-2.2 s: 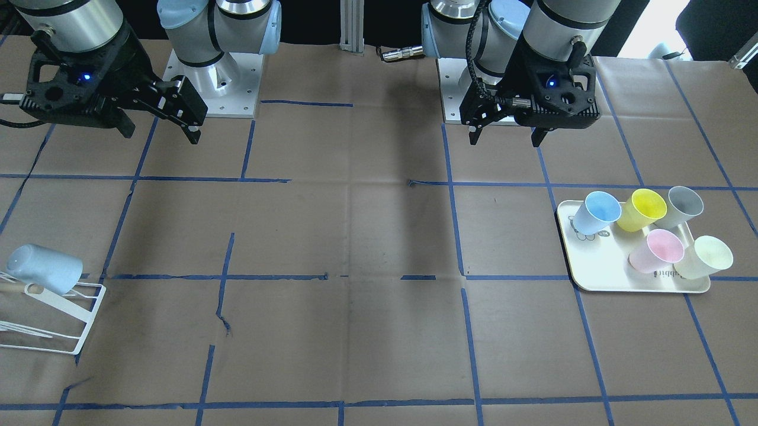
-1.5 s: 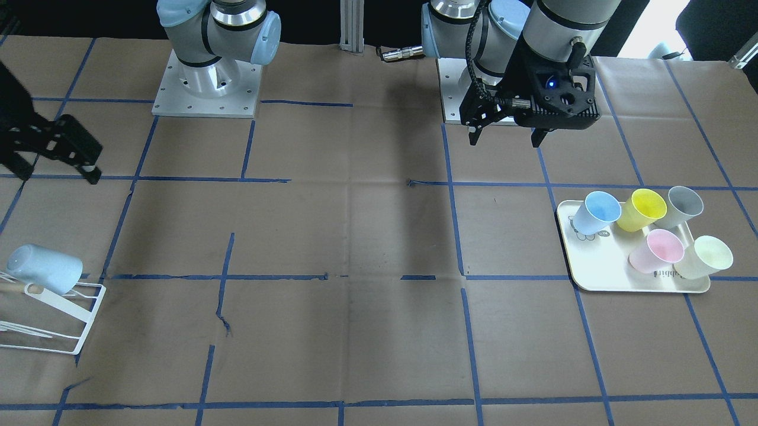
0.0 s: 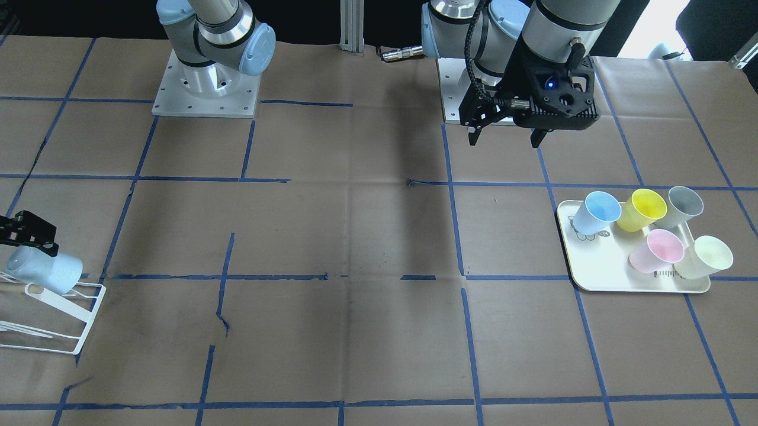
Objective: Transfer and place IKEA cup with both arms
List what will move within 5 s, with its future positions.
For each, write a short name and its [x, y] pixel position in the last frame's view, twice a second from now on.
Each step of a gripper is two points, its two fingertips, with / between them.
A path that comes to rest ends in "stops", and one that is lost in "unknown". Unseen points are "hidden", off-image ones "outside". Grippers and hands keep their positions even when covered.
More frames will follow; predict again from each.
light blue cup: [45, 269] [46, 270] [47, 270] [46, 270] [41, 268] [36, 266] [28, 258] [15, 234] [81, 194] [152, 152] [227, 121]
robot's left gripper: [530, 145]/[473, 142] [530, 145]/[473, 142] [530, 145]/[473, 142] [530, 145]/[473, 142] [530, 144]/[473, 142] [530, 144]/[473, 142] [530, 145]/[473, 142] [530, 145]/[473, 142] [531, 145]/[474, 142] [545, 143]/[487, 132] [567, 118]/[521, 97]
robot's right gripper: [55, 250]/[0, 257] [66, 250]/[13, 258] [70, 250]/[19, 258] [63, 252]/[11, 260] [62, 253]/[17, 260] [50, 252]/[13, 257] [39, 242]/[1, 247] [21, 209]/outside [50, 138]/[13, 147] [145, 95]/[130, 115] [211, 91]/[212, 117]

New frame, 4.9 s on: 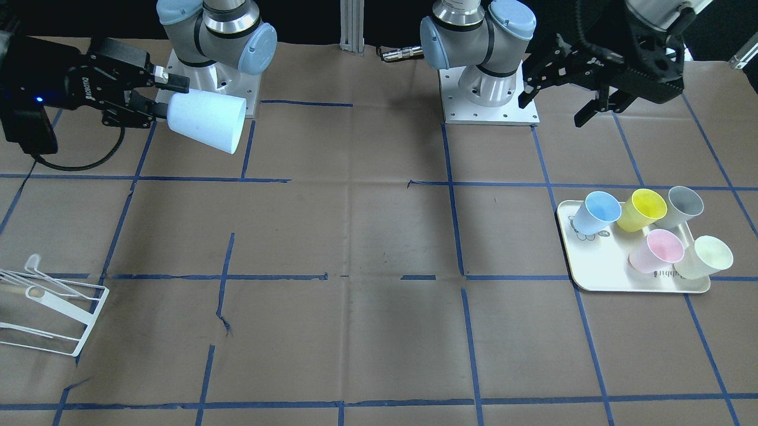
light blue cup: [207, 121] [294, 121] [331, 119] [340, 116] [348, 115] [352, 118] [355, 122] [394, 141] [436, 162] [478, 183] [544, 216]
robot's left gripper: [569, 124]/[519, 106] [537, 112]/[505, 82] [490, 113]/[474, 68] [438, 116]/[427, 63] [395, 129]/[380, 82] [373, 116]/[359, 78] [361, 98]/[360, 94] [366, 100]/[365, 97] [380, 108]/[379, 105] [465, 160]/[464, 159] [548, 210]/[546, 210]
robot's right gripper: [195, 89]/[193, 114] [276, 96]/[278, 122] [321, 88]/[321, 115] [326, 86]/[326, 113] [326, 86]/[326, 113] [326, 86]/[326, 113] [327, 87]/[326, 113] [324, 92]/[325, 113] [287, 93]/[292, 131] [241, 120]/[227, 151] [189, 167]/[148, 175]

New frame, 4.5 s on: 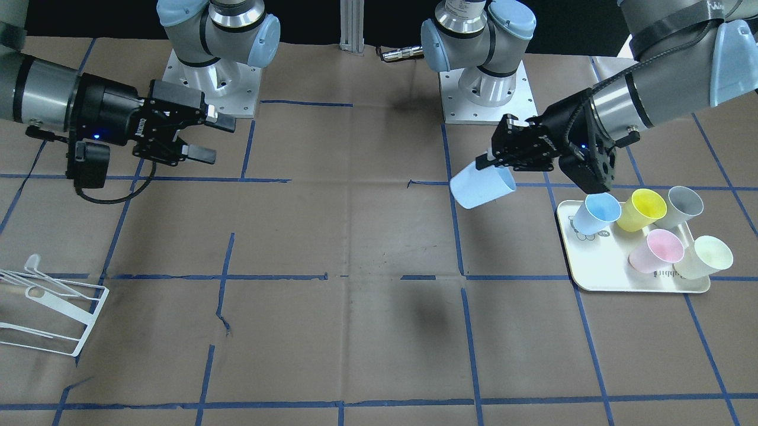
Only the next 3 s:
light blue cup: [482, 185] [551, 219] [600, 244] [605, 250] [610, 255] stops
robot's left gripper: [474, 165]/[473, 164] [554, 214]/[552, 213] [594, 238]/[593, 237] [604, 248]/[602, 248] [613, 252]/[589, 249] [617, 235]/[573, 227] [564, 179]/[512, 170]
robot's right gripper: [236, 127]/[218, 156] [186, 168]/[144, 173] [192, 161]/[135, 153] [196, 158]/[137, 150] stops

